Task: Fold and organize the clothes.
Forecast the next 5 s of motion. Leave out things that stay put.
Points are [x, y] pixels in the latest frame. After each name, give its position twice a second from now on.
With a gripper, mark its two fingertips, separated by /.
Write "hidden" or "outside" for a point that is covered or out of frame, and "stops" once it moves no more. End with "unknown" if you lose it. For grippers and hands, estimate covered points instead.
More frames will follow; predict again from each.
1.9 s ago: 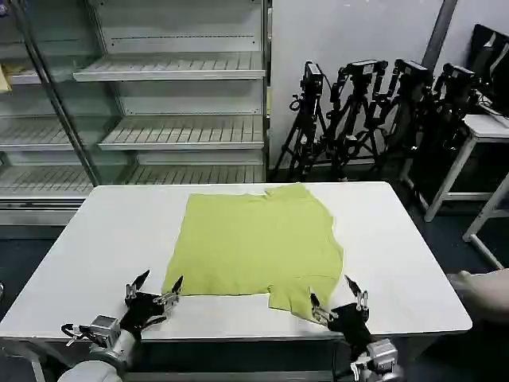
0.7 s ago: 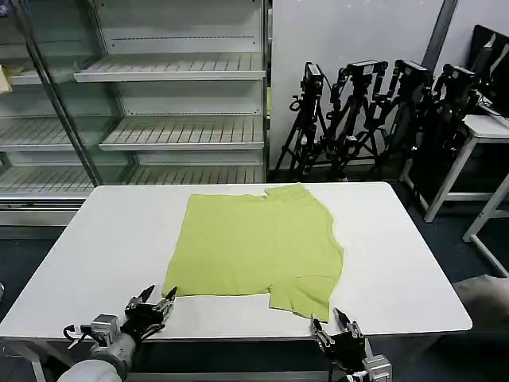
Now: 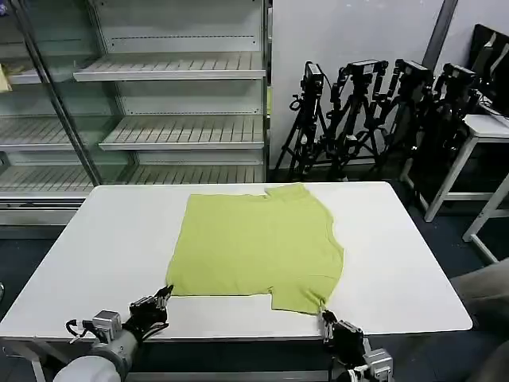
lime green T-shirt: [262, 247] [259, 240] [259, 229] [259, 225] [259, 225] [259, 225] [259, 225] [259, 227] [258, 241] [251, 259] [248, 268]
robot's left gripper: [173, 285]/[173, 285] [175, 261]/[175, 261] [182, 239]/[182, 239] [183, 234]/[183, 234] [169, 231]/[192, 231] [163, 235]/[187, 236] [176, 249]/[176, 249] [180, 257]/[180, 257] [179, 273]/[179, 273] [157, 292]/[157, 292] [133, 296]/[163, 301]
robot's right gripper: [322, 297]/[322, 297] [324, 260]/[324, 260] [321, 237]/[321, 237] [316, 225]/[316, 225] [307, 226]/[332, 220] [317, 244]/[343, 238] [329, 254]/[329, 254] [330, 258]/[330, 258] [330, 274]/[330, 274] [332, 297]/[332, 297] [318, 313]/[348, 302]

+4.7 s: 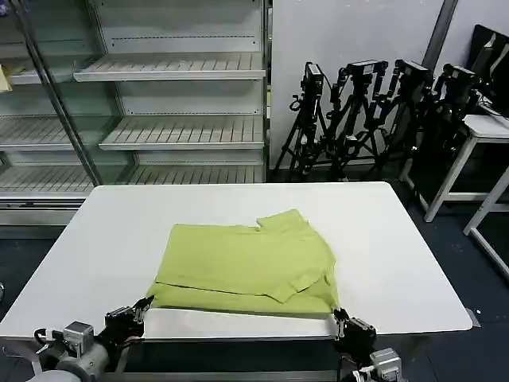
lime green T-shirt: [248, 266] [248, 269] [247, 272] [247, 272] [247, 272] [247, 272] [247, 272] [247, 273] [246, 275] [245, 280] [244, 285]
robot's left gripper: [142, 295]/[164, 299] [133, 287]/[163, 293] [152, 251]/[179, 258] [158, 230]/[181, 235] [159, 223]/[181, 226] [172, 226]/[172, 226] [176, 228]/[177, 228] [177, 226]/[177, 226] [174, 227]/[174, 227] [170, 238]/[170, 238] [168, 251]/[169, 251]
robot's right gripper: [317, 311]/[344, 301] [324, 301]/[355, 291] [315, 241]/[343, 234] [297, 212]/[322, 209] [287, 206]/[310, 203] [294, 209]/[294, 209] [292, 211]/[292, 211] [292, 208]/[292, 208] [302, 211]/[302, 211] [305, 225]/[305, 225] [305, 242]/[305, 242]

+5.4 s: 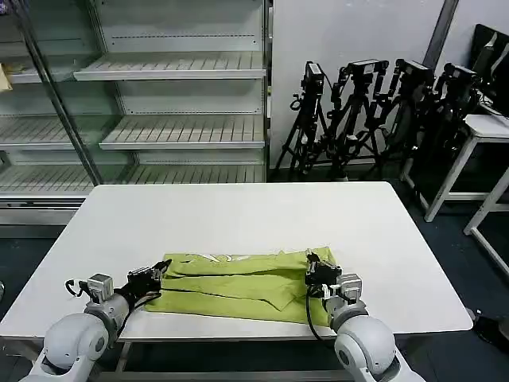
lime green T-shirt: [244, 286] [244, 286] [244, 286] [245, 286] [246, 286] [235, 284] [210, 280] [212, 279] stops
robot's left gripper: [170, 260]/[171, 260] [158, 262]/[182, 267] [153, 260]/[179, 262] [171, 276]/[171, 276] [175, 277]/[175, 277] [166, 270]/[167, 270] [109, 251]/[109, 251] [145, 243]/[145, 243] [212, 257]/[212, 257] [225, 259]/[225, 259] [224, 249]/[251, 259]
robot's right gripper: [306, 249]/[306, 249] [294, 258]/[321, 252] [301, 258]/[329, 251] [302, 258]/[331, 251] [302, 261]/[331, 254] [304, 261]/[333, 252] [302, 257]/[331, 249] [311, 255]/[340, 246] [337, 247]/[368, 239] [342, 244]/[374, 236] [343, 243]/[376, 236]

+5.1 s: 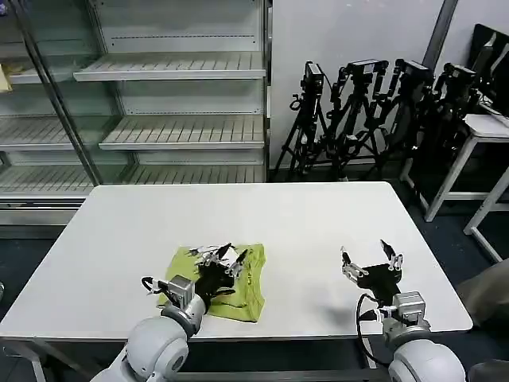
lime green T-shirt: [214, 282] [214, 282] [214, 282] [215, 282] [206, 279] [108, 267] [113, 265] [176, 270] [212, 274] [222, 277] [222, 277]
robot's left gripper: [225, 245]/[252, 255] [192, 237]/[220, 243] [167, 262]/[189, 263] [179, 271]/[179, 271] [179, 270]/[180, 270] [76, 248]/[77, 249] [98, 234]/[99, 234] [205, 257]/[205, 257] [218, 242]/[246, 243] [231, 226]/[259, 225] [166, 209]/[195, 212]
robot's right gripper: [344, 244]/[376, 237] [339, 242]/[371, 235] [335, 245]/[367, 238] [330, 244]/[362, 237] [327, 244]/[359, 237] [317, 240]/[348, 233] [320, 242]/[352, 235] [326, 242]/[357, 235] [335, 232]/[367, 225] [331, 219]/[362, 213] [320, 212]/[350, 207]

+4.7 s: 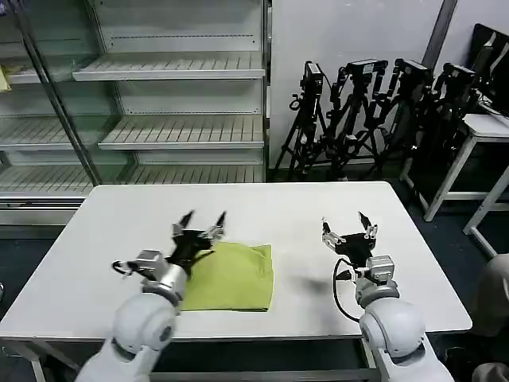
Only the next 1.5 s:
robot's left gripper: [212, 215]/[241, 215] [148, 214]/[176, 217] [133, 218]/[162, 224] [130, 218]/[159, 225]
robot's right gripper: [327, 216]/[357, 210] [318, 212]/[347, 206] [313, 211]/[342, 205] [313, 208]/[342, 201]

